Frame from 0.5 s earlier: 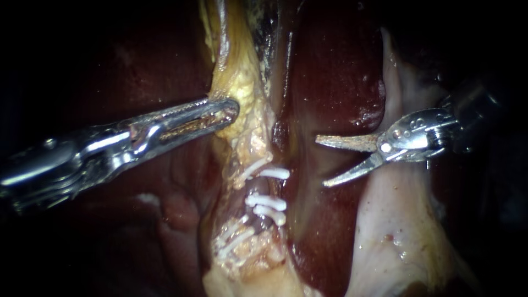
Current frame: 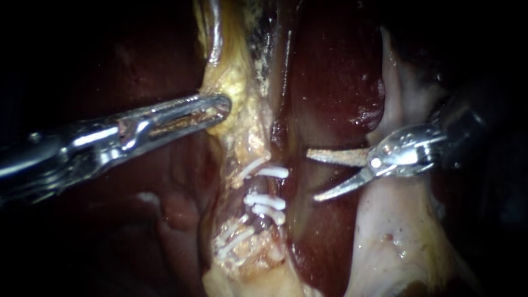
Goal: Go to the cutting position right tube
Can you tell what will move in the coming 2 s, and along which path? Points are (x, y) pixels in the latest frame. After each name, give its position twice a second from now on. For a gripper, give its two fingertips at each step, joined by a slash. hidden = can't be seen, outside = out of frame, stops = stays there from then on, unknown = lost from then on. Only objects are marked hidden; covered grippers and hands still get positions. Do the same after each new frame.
yellowish gallbladder: (233, 74) (210, 73) (200, 74) stops
tube with white clips: (269, 187) (259, 187) (254, 188) stops
left gripper: (230, 101)/(229, 109) (174, 87)/(172, 96) (162, 91)/(159, 100) stops
right gripper: (307, 153)/(314, 198) (276, 181)/(280, 220) (258, 183)/(264, 217) (242, 184)/(234, 217) (225, 190)/(226, 223)

